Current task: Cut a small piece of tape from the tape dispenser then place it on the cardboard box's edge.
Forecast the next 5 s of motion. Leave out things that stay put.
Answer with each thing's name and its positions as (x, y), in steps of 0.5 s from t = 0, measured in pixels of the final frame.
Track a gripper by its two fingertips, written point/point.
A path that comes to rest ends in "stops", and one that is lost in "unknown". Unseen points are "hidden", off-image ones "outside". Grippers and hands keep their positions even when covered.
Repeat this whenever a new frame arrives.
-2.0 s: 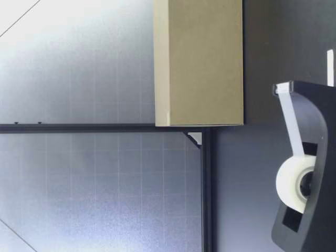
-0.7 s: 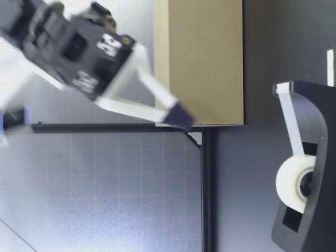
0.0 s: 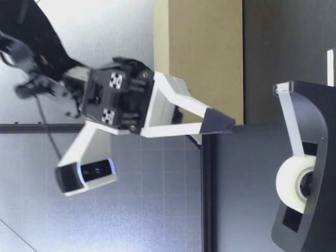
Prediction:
piece of translucent tape: (290, 118) (290, 118) (290, 118) (288, 116) (279, 110) (271, 82) (274, 57) (304, 46) (204, 62) (155, 90) (122, 119)
robot's left gripper: outside outside outside outside outside outside outside outside outside (118, 202)/(115, 214) (118, 171)/(117, 177)
robot's right gripper: (216, 127)/(218, 127) (242, 137)/(258, 132) (253, 133)/(274, 126) (272, 122)/(285, 118) (270, 128)/(271, 128) (258, 97)/(260, 96) (261, 67)/(262, 66) (292, 68)/(293, 67) (189, 74)/(189, 74) (138, 102)/(138, 102) (113, 128)/(114, 128)

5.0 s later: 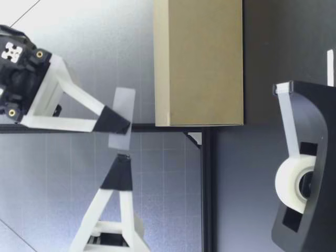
piece of translucent tape: (122, 119) (124, 122) (126, 125) (137, 124) (147, 129) (156, 120) (162, 120) (165, 120) (167, 121) stops
robot's left gripper: (118, 172)/(117, 177) (118, 162)/(117, 165) (119, 163)/(119, 164) (122, 163)/(122, 164) (150, 158)/(149, 156) (151, 138)/(150, 137) (158, 138)/(156, 136) (164, 141)/(162, 139) (169, 140)/(167, 139) (177, 146)/(162, 135) (179, 159)/(159, 144)
robot's right gripper: (113, 128)/(114, 128) (117, 136)/(117, 136) (118, 135)/(118, 135) (128, 135)/(132, 133) (106, 90)/(106, 86) (116, 91)/(116, 88) (136, 107)/(136, 105) (159, 114)/(159, 112) (162, 118)/(161, 117) (161, 122)/(161, 120) (136, 125)/(136, 124)

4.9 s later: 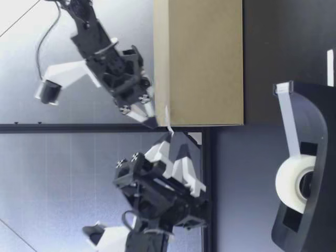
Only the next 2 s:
robot's left gripper: (182, 156)/(162, 142) (156, 165)/(147, 152) (106, 167)/(105, 165) (89, 170)/(87, 171) (90, 170)/(89, 171)
robot's right gripper: (151, 124)/(150, 123) (92, 124)/(92, 123) (74, 100)/(75, 100) (77, 93)/(79, 93) (87, 88)/(88, 88)

